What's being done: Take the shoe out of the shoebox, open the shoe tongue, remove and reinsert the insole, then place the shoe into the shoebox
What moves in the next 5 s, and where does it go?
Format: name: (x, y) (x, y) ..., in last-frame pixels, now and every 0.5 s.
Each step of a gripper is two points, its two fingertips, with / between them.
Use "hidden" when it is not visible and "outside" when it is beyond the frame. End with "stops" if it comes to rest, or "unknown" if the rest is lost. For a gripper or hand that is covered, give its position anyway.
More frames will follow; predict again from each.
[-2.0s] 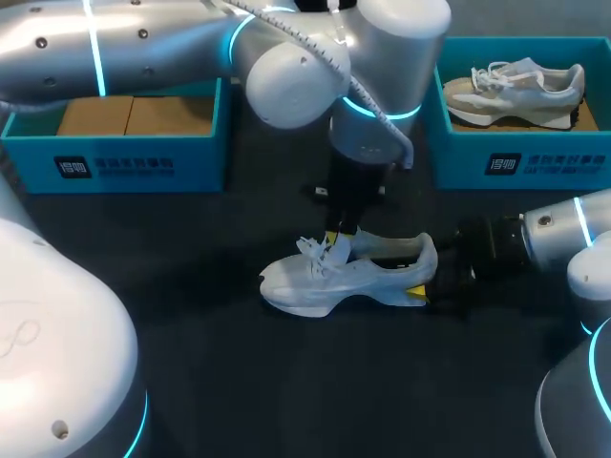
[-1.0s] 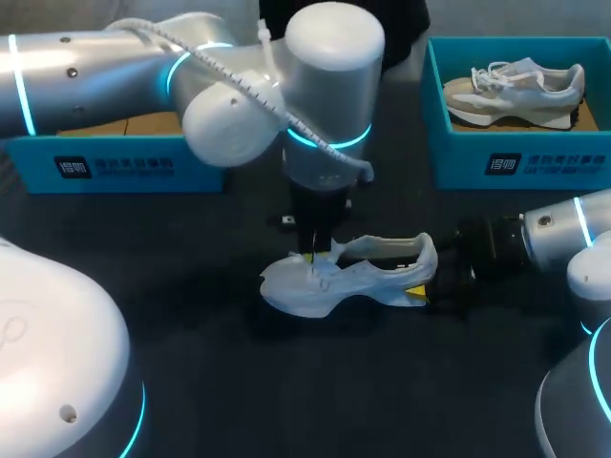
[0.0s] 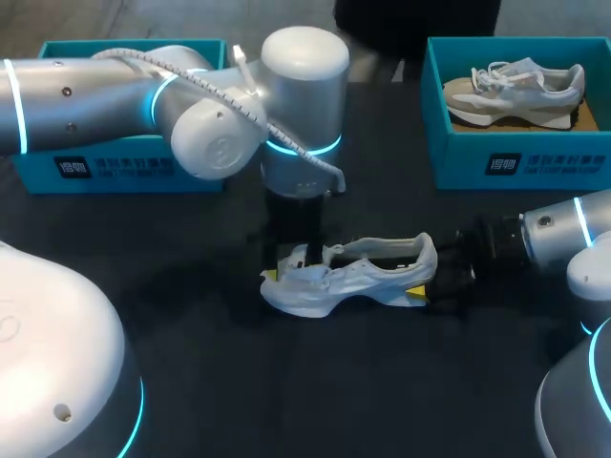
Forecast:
robot's left gripper: (277, 275)/(304, 272) (270, 261)/(321, 253) (276, 230)/(329, 232) (298, 200)/(345, 220) (311, 180)/(341, 214) (321, 175)/(342, 213) (336, 189)/(344, 208) (345, 203)/(346, 204) (355, 209)/(355, 209) (380, 240)/(380, 241) (382, 241)/(382, 242)

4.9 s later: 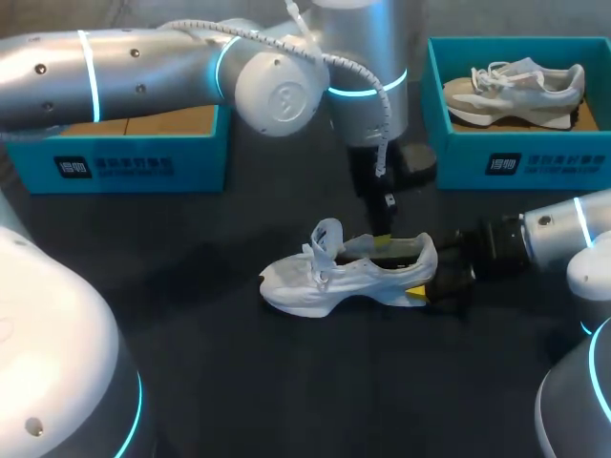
robot's left gripper: (382, 241)/(382, 242) (384, 253)/(384, 253) (384, 265)/(384, 265) (384, 274)/(384, 275) (381, 275)/(380, 286) (379, 277)/(379, 288) (379, 281)/(379, 282) (372, 273)/(372, 274) (371, 267)/(371, 267) (368, 255)/(368, 256) (359, 251)/(359, 251)

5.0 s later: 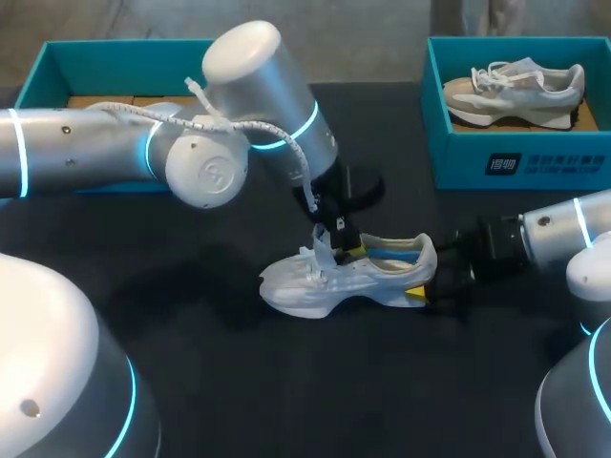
blue insole: (356, 267) (359, 265) (362, 265) (365, 264) (366, 264) (366, 262) stops
robot's left gripper: (359, 251)/(359, 251) (373, 244)/(373, 244) (388, 240)/(388, 240) (402, 240)/(402, 240) (397, 226)/(398, 251) (388, 212)/(390, 255) (379, 201)/(381, 248) (369, 199)/(372, 247) (372, 201)/(375, 240) (380, 209)/(382, 243) (386, 220)/(387, 243)

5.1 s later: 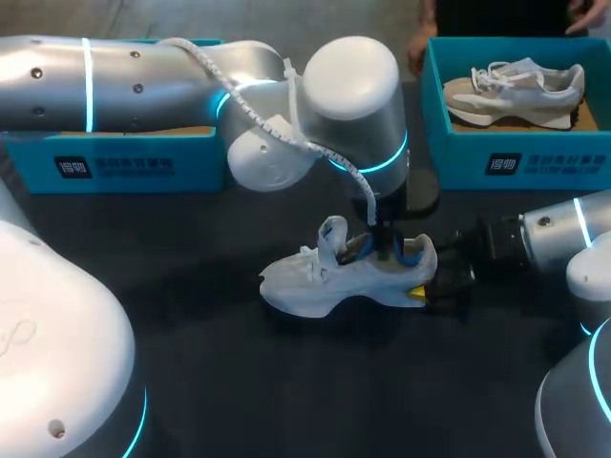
blue insole: (368, 259) (370, 256) (377, 247) (396, 231) (421, 212) (439, 198) (445, 190) (452, 183) (449, 179) (432, 170) (403, 159)
robot's left gripper: (386, 224)/(387, 240) (386, 233)/(386, 236) (384, 224)/(384, 227) (394, 215)/(395, 217) (425, 200)/(425, 202) (456, 182)/(456, 184) (454, 181)/(454, 184) (463, 170)/(463, 173) (467, 163)/(468, 165) (441, 143)/(442, 144) (411, 127)/(411, 127)

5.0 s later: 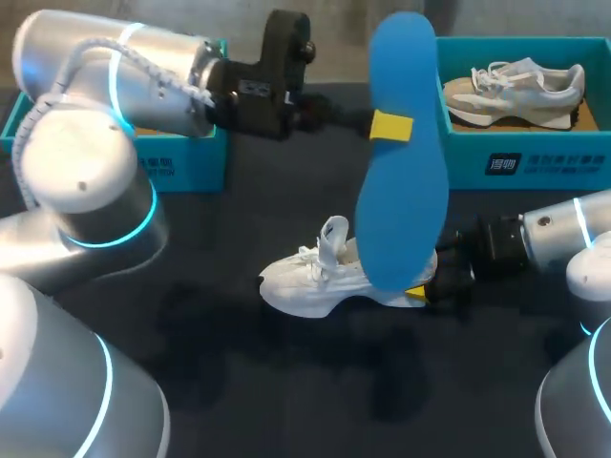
blue insole: (403, 159) (390, 147) (390, 154) stops
robot's left gripper: (411, 127)/(411, 127) (400, 116)/(400, 116) (398, 120)/(398, 120) stops
robot's right gripper: (407, 292)/(406, 260) (407, 292)/(406, 260) (407, 292)/(406, 260) (407, 292)/(406, 260) (407, 292)/(406, 260) (410, 297)/(410, 258) (425, 285)/(426, 246) (432, 276)/(437, 235) (425, 268)/(430, 225) stops

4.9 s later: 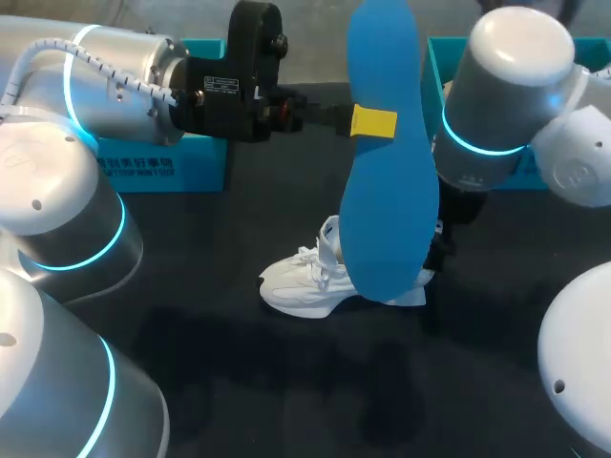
white sneaker: (347, 274) (347, 274) (347, 274) (347, 274) (347, 274) (347, 274) (348, 274) (349, 277) (348, 273) (338, 247) (342, 232)
robot's right gripper: (429, 267)/(433, 222) (427, 267)/(431, 222) (427, 267)/(432, 222) (419, 252)/(422, 208) (387, 245)/(387, 205) (371, 254)/(370, 226) (370, 261)/(369, 247) (371, 262)/(371, 260) (373, 260)/(373, 258) (362, 241)/(363, 240) (353, 236)/(354, 236)

